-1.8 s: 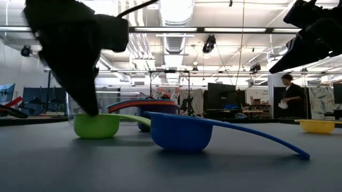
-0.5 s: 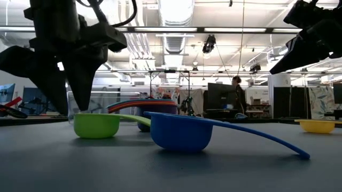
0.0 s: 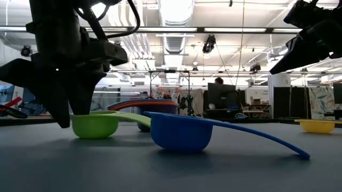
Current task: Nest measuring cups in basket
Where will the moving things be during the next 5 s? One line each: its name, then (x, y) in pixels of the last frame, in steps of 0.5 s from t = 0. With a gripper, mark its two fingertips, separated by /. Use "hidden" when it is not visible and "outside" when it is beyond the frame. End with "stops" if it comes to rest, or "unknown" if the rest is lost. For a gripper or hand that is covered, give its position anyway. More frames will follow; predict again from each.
green measuring cup: (102, 123) (81, 127) (80, 83) (120, 68) (132, 79) (137, 80) (139, 87) (141, 94) (142, 100) (147, 104) (149, 105)
robot's left gripper: (66, 128)/(80, 126) (75, 125)/(75, 125) (90, 89)/(90, 89) (132, 76)/(132, 76) (144, 79)/(144, 79) (152, 79)/(152, 79) (160, 79)/(160, 79) (157, 84)/(157, 84) (155, 99)/(155, 99) (160, 95)/(157, 96) (176, 72)/(178, 69)

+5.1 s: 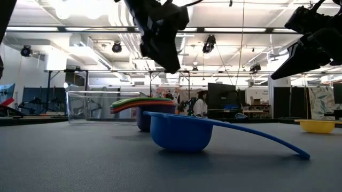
blue measuring cup: (196, 132) (196, 132) (194, 132) (189, 131) (187, 131) (189, 131) (194, 131) (207, 132) (214, 135) (219, 139) (224, 142)
robot's left gripper: (174, 74)/(178, 70) (162, 82)/(169, 76) (166, 97)/(176, 88) (155, 120)/(167, 110) (151, 107)/(160, 97) (111, 109)/(121, 100) (134, 119)/(147, 109) (147, 122)/(159, 114) (163, 120)/(173, 114) (154, 119)/(167, 110) (151, 99)/(178, 79)

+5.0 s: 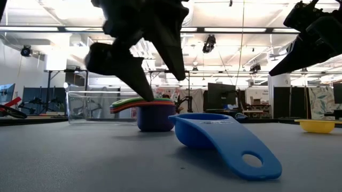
blue measuring cup: (224, 142) (224, 142) (229, 132) (242, 140) (241, 140) (241, 140) (227, 132) (204, 118) (182, 105) (162, 88) (160, 72)
robot's left gripper: (151, 99)/(178, 79) (147, 126)/(183, 107) (151, 140)/(184, 127) (157, 127)/(185, 115) (181, 119)/(213, 99) (184, 128)/(216, 111) (186, 128)/(213, 114) (198, 122)/(200, 121) (194, 90)/(195, 90) (177, 66)/(177, 66) (164, 58)/(164, 58)

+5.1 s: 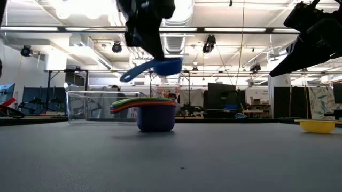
blue measuring cup: (159, 68) (140, 71) (146, 76) (148, 85) (149, 97) (149, 100) stops
robot's left gripper: (162, 59)/(162, 59) (142, 65)/(142, 65) (149, 72)/(149, 72) (150, 78)/(150, 78) (150, 92)/(150, 91) (135, 88)/(136, 84) (140, 31)/(143, 26) (148, 33)/(151, 26) (158, 27)/(161, 20) (164, 23)/(167, 17) (163, 24)/(166, 18)
robot's right gripper: (272, 74)/(272, 74) (271, 73)/(271, 73) (271, 73)/(271, 73) (271, 73)/(271, 73) (271, 73)/(271, 73) (273, 75)/(273, 75) (274, 76)/(274, 76) (278, 63)/(278, 63) (316, 82)/(313, 82) (329, 100)/(324, 98) (326, 104)/(325, 104)

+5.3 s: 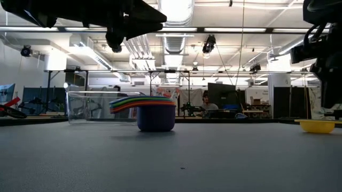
yellow measuring cup: (320, 126) (320, 126) (319, 126) (300, 127) (277, 127) (273, 127) (273, 127) (273, 127) (273, 127) (273, 127) (259, 118)
robot's left gripper: (163, 26)/(166, 20) (163, 27)/(166, 21) (163, 27)/(166, 21) (163, 27)/(166, 21) (165, 28)/(167, 20) (201, 55)/(206, 52) (235, 82)/(246, 79) (240, 102)/(259, 102) (239, 122)/(257, 126) (243, 130)/(258, 134) (245, 131)/(253, 133)
robot's right gripper: (328, 104)/(326, 103) (334, 112)/(330, 108) (335, 119)/(335, 114) outside (291, 88)/(282, 97) (271, 77)/(267, 80) (271, 78)/(270, 80) stops

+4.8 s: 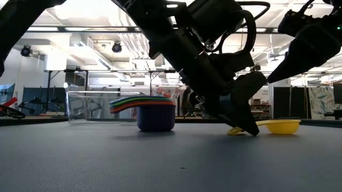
green measuring cup: (149, 105) (149, 105) (149, 105) (149, 105) (149, 105) (149, 105) (149, 105) (149, 105) (149, 105) (149, 100) (149, 92)
blue measuring cup: (149, 102) (149, 102) (149, 102) (149, 102) (149, 102) (149, 102) (149, 102) (149, 102) (150, 102) (149, 98) (149, 90)
yellow measuring cup: (273, 127) (239, 105) (205, 83) (161, 77) (147, 93) (148, 99) (148, 99) (148, 99) (149, 99) (149, 95) (149, 87)
purple measuring cup: (152, 116) (152, 116) (152, 116) (152, 116) (152, 116) (152, 116) (152, 116) (152, 116) (153, 116) (152, 112) (150, 104)
red measuring cup: (149, 111) (149, 111) (149, 111) (149, 111) (149, 111) (149, 111) (149, 111) (149, 111) (149, 111) (149, 107) (148, 99)
orange measuring cup: (149, 109) (149, 109) (149, 109) (149, 109) (149, 109) (149, 109) (149, 109) (149, 109) (149, 109) (149, 105) (148, 97)
teal measuring cup: (149, 107) (149, 107) (149, 107) (149, 107) (149, 107) (149, 107) (149, 107) (149, 107) (149, 107) (149, 102) (149, 94)
robot's left gripper: (245, 131)/(254, 133) (240, 113)/(248, 113) (203, 85)/(209, 85) (135, 80)/(140, 76) (127, 90)/(136, 86) (126, 93)/(138, 86) (123, 98)/(140, 91) (125, 103)/(143, 98) (129, 112)/(147, 110) (129, 116)/(134, 116) (125, 82)/(127, 82)

